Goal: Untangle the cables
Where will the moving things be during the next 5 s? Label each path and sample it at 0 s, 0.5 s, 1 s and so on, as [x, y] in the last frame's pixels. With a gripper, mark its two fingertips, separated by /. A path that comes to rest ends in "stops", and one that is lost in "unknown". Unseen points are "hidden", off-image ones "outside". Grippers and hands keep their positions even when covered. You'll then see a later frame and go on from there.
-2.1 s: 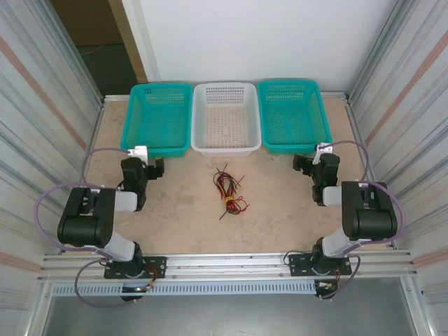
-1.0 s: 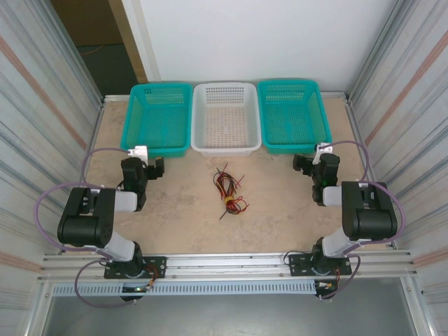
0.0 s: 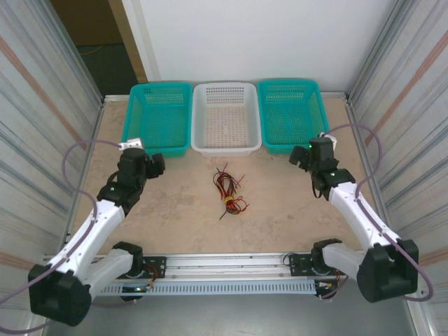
yellow cable: [229, 199] [229, 199] [229, 197] [228, 191] [219, 165] [213, 176] [211, 177] [209, 178] [209, 174] [209, 169] [210, 165]
red cable: [229, 191] [229, 191] [229, 190] [226, 183] [215, 155] [208, 170] [206, 171] [205, 172] [208, 170] [210, 167] [213, 165]
red cable: [230, 194] [230, 194] [230, 193] [227, 186] [216, 158] [209, 172] [208, 173] [206, 174] [209, 172] [212, 170] [215, 169]
red cable: [228, 193] [228, 193] [228, 192] [225, 185] [214, 158] [207, 172] [206, 173] [204, 174] [207, 172] [210, 170] [212, 169]
black cable: [227, 190] [227, 190] [228, 190] [226, 184] [216, 157] [209, 171] [208, 172] [206, 172] [208, 169] [209, 166] [211, 163]
robot's left gripper: [134, 161]/[157, 157] [167, 174]/[184, 170] [174, 178]/[189, 173] [180, 182]/[193, 174] [199, 166]/[214, 157] [204, 171]/[212, 160] [201, 170]/[208, 159] [208, 174]/[212, 167] [211, 168]/[211, 167] [208, 161]/[209, 160] [211, 155]/[211, 155]
robot's right gripper: [299, 152]/[323, 161] [235, 190]/[260, 189] [224, 206]/[245, 203] [234, 203]/[236, 202] [225, 180]/[227, 179] [220, 191]/[222, 190] [219, 191]/[220, 190] [216, 192]/[218, 190] [215, 190]/[220, 186] [240, 160]/[256, 155] [226, 159]/[235, 159]

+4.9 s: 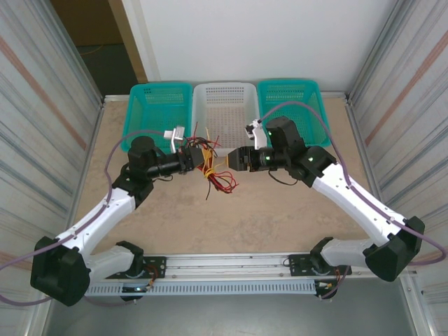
yellow cable: [209, 165] [213, 165] [216, 164] [217, 162] [218, 159] [216, 140] [214, 139] [223, 148] [217, 148] [217, 152] [216, 154]
red cable: [212, 165] [214, 165] [216, 164] [217, 161] [218, 157] [217, 135] [214, 133] [216, 151] stops
red cable: [214, 169] [216, 168] [217, 167] [219, 165] [220, 160] [219, 137] [216, 135] [218, 154] stops
red cable: [212, 169] [214, 168] [215, 167] [217, 165] [218, 160] [217, 137] [214, 135] [216, 154] stops
black cable: [211, 163] [212, 161] [214, 160] [216, 157] [216, 153] [213, 133] [210, 132] [211, 150] [209, 147] [211, 148] [213, 149]
robot's left gripper: [210, 156]/[211, 156] [214, 152]/[214, 152] [217, 153]/[217, 153] [218, 150]/[218, 151] [218, 144]/[218, 144] [209, 120]/[210, 120] [202, 123]/[204, 122] [209, 141]/[210, 141] [205, 136]/[206, 136] [211, 140]/[212, 139] [213, 142]/[213, 141]
robot's right gripper: [227, 160]/[237, 160] [233, 153]/[238, 154] [236, 150]/[236, 150] [238, 152]/[242, 153] [237, 156]/[237, 156] [224, 168]/[224, 168] [236, 163]/[236, 163] [258, 117]/[258, 117] [258, 140]/[270, 145] [254, 138]/[264, 137] [250, 152]/[256, 151]

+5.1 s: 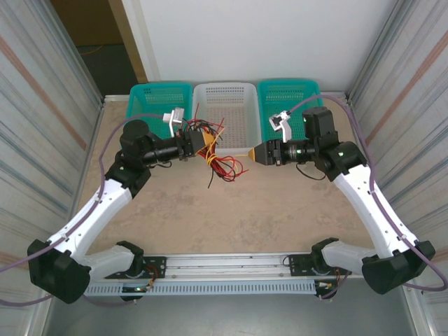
yellow cable: [216, 155] [217, 154] [223, 147] [208, 141] [256, 129] [296, 123] [298, 127] [301, 126] [301, 117] [298, 103] [293, 98]
red cable: [215, 150] [215, 148] [223, 139] [206, 132] [185, 151] [169, 168] [192, 188] [215, 196] [219, 196] [213, 196] [212, 196]
red cable: [217, 154] [218, 151] [226, 142] [209, 134] [188, 152] [173, 170] [194, 189] [218, 199] [222, 200] [217, 200] [216, 200]
red cable: [215, 154] [215, 151] [224, 142] [206, 134] [186, 153] [171, 171] [190, 191] [210, 202] [213, 204] [208, 207] [207, 207]
black cable: [213, 149] [213, 146] [221, 139] [203, 132] [182, 151] [166, 169] [188, 187] [215, 196] [222, 198] [217, 199] [216, 200]
robot's left gripper: [213, 141]/[213, 140] [214, 139]/[214, 138] [217, 129]/[217, 128] [196, 123]/[199, 123] [175, 143]/[176, 143] [158, 164]/[160, 163] [181, 181]/[183, 180] [204, 187]/[215, 182] [190, 174]/[207, 169] [177, 170]/[192, 164] [181, 173]/[194, 166]
robot's right gripper: [250, 154]/[256, 153] [255, 158]/[255, 158] [246, 176]/[247, 176] [225, 173]/[226, 173] [279, 123]/[279, 123] [346, 122]/[346, 123] [355, 116]/[356, 117] [354, 113]/[354, 113] [350, 82]/[350, 82] [328, 69]/[328, 69] [314, 68]/[314, 68]

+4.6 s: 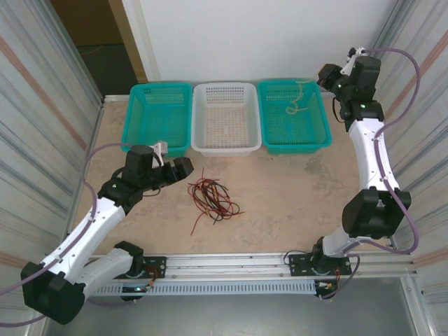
yellow cable: [297, 100] [293, 97] [289, 97] [286, 106] [284, 115] [282, 123] [280, 127] [278, 123] [277, 120] stops
robot's left gripper: [179, 172]/[193, 166] [181, 173]/[194, 166] [183, 172]/[195, 165] [184, 172]/[195, 166] [185, 172]/[196, 166] [186, 174]/[196, 168] [186, 176]/[196, 171] [187, 177]/[197, 172] [187, 179]/[197, 174] [189, 188]/[197, 182] [196, 192]/[204, 187]
robot's right gripper: [325, 68]/[326, 69] [312, 69]/[313, 69] [307, 82]/[310, 83] [306, 112]/[317, 117] [280, 135]/[290, 137] [274, 132]/[285, 133] [276, 131]/[280, 131] [279, 129]/[281, 129] [267, 131]/[282, 131] [224, 205]/[235, 202] [220, 190]/[220, 190]

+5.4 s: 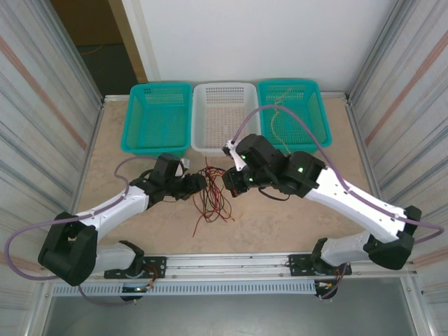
red cable: [214, 185] [225, 145] [222, 146] [219, 148] [216, 149] [208, 141] [205, 142] [208, 142] [206, 135] [200, 116] [183, 97]
red cable: [215, 197] [223, 193] [224, 193] [225, 193] [226, 193] [225, 192] [219, 192] [219, 192] [224, 194] [227, 192] [227, 192]
black cable: [214, 195] [225, 193] [226, 194] [227, 195] [228, 195] [228, 196] [224, 195] stops
robot's left gripper: [200, 190]/[208, 185] [195, 196]/[204, 192] [191, 164]/[202, 162] [196, 144]/[205, 144] [200, 132]/[200, 132] [192, 115]/[192, 116] [188, 112]/[188, 112] [193, 112]/[193, 112] [196, 108]/[197, 108] [181, 82]/[181, 82] [148, 65]/[149, 65]
robot's right gripper: [225, 179]/[225, 179] [248, 158]/[248, 158] [242, 159]/[242, 158] [240, 156]/[240, 156] [238, 157]/[244, 154] [225, 173]/[242, 170] [226, 186]/[234, 186] [225, 181]/[242, 176] [208, 181]/[216, 179] [216, 203]/[227, 203] [218, 202]/[229, 201]

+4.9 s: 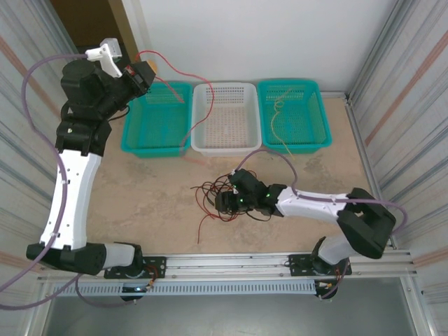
red cable: [190, 96] [155, 100] [161, 110] [165, 118] [168, 121] stops
red cable: [227, 192] [226, 192] [226, 192] [226, 192] [227, 192] [228, 192] [230, 192] [227, 188] [237, 175] [245, 167] [248, 162]
red cable: [211, 211] [211, 211] [211, 211] [211, 211] [211, 211] [211, 211] [211, 211] [211, 209] [211, 204] [213, 201] [214, 200]
robot's left gripper: [153, 65]/[153, 65] [144, 68]/[144, 68] [147, 85]/[147, 85] [137, 84]/[148, 76] [150, 117]/[163, 110] [179, 167]/[189, 166] [194, 180]/[203, 179] [213, 179]/[220, 177] [210, 173]/[220, 171] [212, 157]/[224, 161] [237, 160]/[247, 169]
robot's right gripper: [217, 204]/[229, 203] [222, 199]/[234, 197] [223, 197]/[237, 196] [227, 192]/[242, 191] [234, 193]/[248, 193] [237, 187]/[245, 187] [240, 181]/[240, 181] [228, 169]/[228, 169] [248, 128]/[248, 127] [258, 118]/[258, 118] [259, 109]/[259, 109]

